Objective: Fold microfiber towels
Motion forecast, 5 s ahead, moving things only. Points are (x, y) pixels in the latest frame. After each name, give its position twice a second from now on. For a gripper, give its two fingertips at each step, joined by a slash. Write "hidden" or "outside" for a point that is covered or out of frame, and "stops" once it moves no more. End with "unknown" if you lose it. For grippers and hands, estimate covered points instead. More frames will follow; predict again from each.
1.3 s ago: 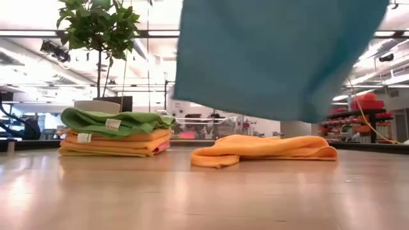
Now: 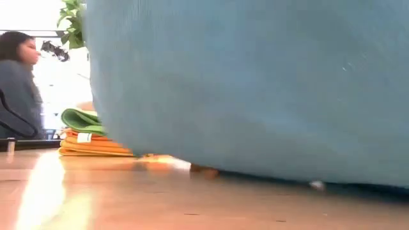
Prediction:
blue microfiber towel: (249, 86) (234, 96) (219, 105) (204, 115) (204, 141) (201, 171) (189, 165) (195, 176) (198, 187) (168, 184) (139, 181)
robot's left gripper: outside outside outside outside outside (36, 95)/(36, 95) outside (48, 122)/(47, 120) (17, 121)/(7, 108) outside outside
robot's right gripper: outside outside outside outside (382, 25)/(382, 25) (322, 105)/(322, 105) (297, 108)/(297, 108) (296, 111)/(296, 112) (289, 76)/(292, 92) (299, 126)/(299, 127) (307, 155)/(307, 155)

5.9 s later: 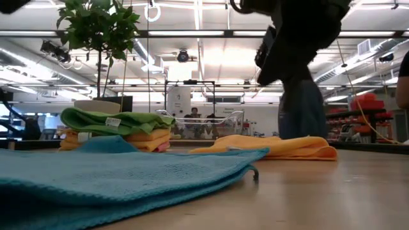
blue microfiber towel: (114, 180) (114, 180) (114, 180) (114, 180) (114, 180) (114, 180) (114, 180) (113, 180) (121, 132) (147, 111) (157, 152)
robot's right gripper: (264, 86)/(264, 87) (258, 81)/(258, 81) (261, 80)/(261, 81) (258, 81)/(258, 82) (259, 75)/(259, 76) (270, 83)/(245, 87) (261, 164)/(235, 145) (244, 186)/(228, 167) (262, 117)/(261, 116) outside (204, 83)/(204, 84)

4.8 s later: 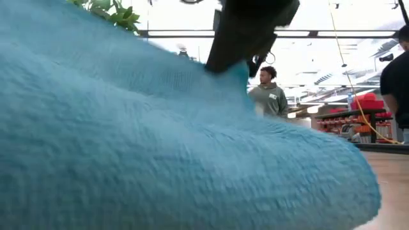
blue microfiber towel: (163, 137) (155, 169) (149, 179) (146, 178) (145, 178) (141, 175) (137, 174) (134, 175) (130, 176) (124, 173) (120, 171)
robot's left gripper: outside outside outside outside (31, 97)/(6, 78) (59, 136)/(58, 136) (49, 171)/(49, 172) (55, 173)/(55, 174) (70, 80)/(70, 80) outside outside
robot's right gripper: (219, 61)/(219, 62) (192, 112)/(192, 112) (198, 145)/(199, 145) (199, 151)/(199, 151) (200, 154)/(201, 154) (197, 153)/(198, 153) (191, 134)/(197, 138) (169, 117)/(173, 120) (166, 181)/(167, 181) (157, 174)/(157, 174) (157, 168)/(157, 168)

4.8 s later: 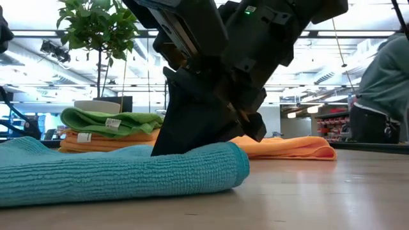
blue microfiber towel: (120, 171) (120, 171) (120, 171) (120, 172) (115, 176) (107, 176) (109, 72) (187, 52) (175, 75) (163, 84) (155, 92)
robot's left gripper: outside outside outside outside outside outside outside outside (177, 35)/(178, 34) (164, 42)/(165, 41) (152, 54)/(153, 53)
robot's right gripper: (156, 175)/(156, 175) (161, 72)/(161, 73) (199, 71)/(188, 77) (195, 169)/(184, 144) (213, 211)/(197, 178) (193, 188)/(193, 186) (196, 12)/(196, 13) (206, 37)/(206, 37) (190, 51)/(190, 51) (163, 66)/(163, 66) (146, 71)/(146, 71)

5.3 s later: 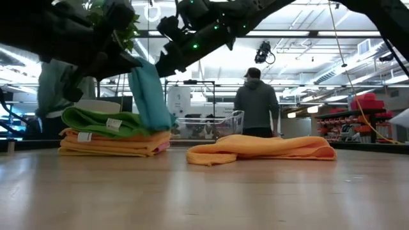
blue microfiber towel: (150, 97) (142, 102) (140, 104) (138, 106) (136, 107) (130, 110) (124, 112) (120, 113) (119, 114) (117, 114) (116, 116)
robot's left gripper: (141, 67)/(142, 66) (133, 69)/(134, 68) (124, 86)/(124, 85) (122, 82)/(122, 81) (119, 86)/(119, 85) (118, 89)/(118, 88) (112, 80)/(122, 66) (116, 56)/(127, 31) (110, 88)/(111, 86) (92, 105)/(92, 105) (88, 124)/(89, 124)
robot's right gripper: (145, 76)/(145, 76) (129, 80)/(130, 80) (131, 86)/(131, 86) (137, 71)/(141, 72) (155, 77)/(155, 78) (128, 94)/(128, 94) (128, 103)/(128, 103) (130, 91)/(130, 91) (146, 102)/(146, 102) (151, 115)/(151, 115) (154, 117)/(154, 117)

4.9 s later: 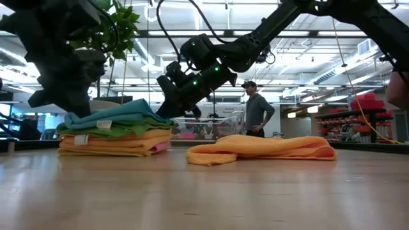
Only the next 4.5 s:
orange microfiber towel: (261, 149) (261, 149) (261, 149) (261, 149) (261, 149) (260, 148) (255, 134) (243, 92) (247, 96) (252, 95)
robot's left gripper: (87, 124)/(87, 123) (95, 106)/(96, 106) (107, 100)/(107, 100) (160, 72)/(160, 71) (159, 75)/(150, 64) (154, 74)/(144, 59) (140, 66)/(130, 51) outside outside (179, 116)/(160, 121)
robot's right gripper: (154, 116)/(154, 116) (159, 95)/(159, 95) (151, 92)/(151, 92) (255, 109)/(255, 109) (201, 89)/(207, 101) (197, 167)/(206, 165) (215, 89)/(215, 90) outside outside outside

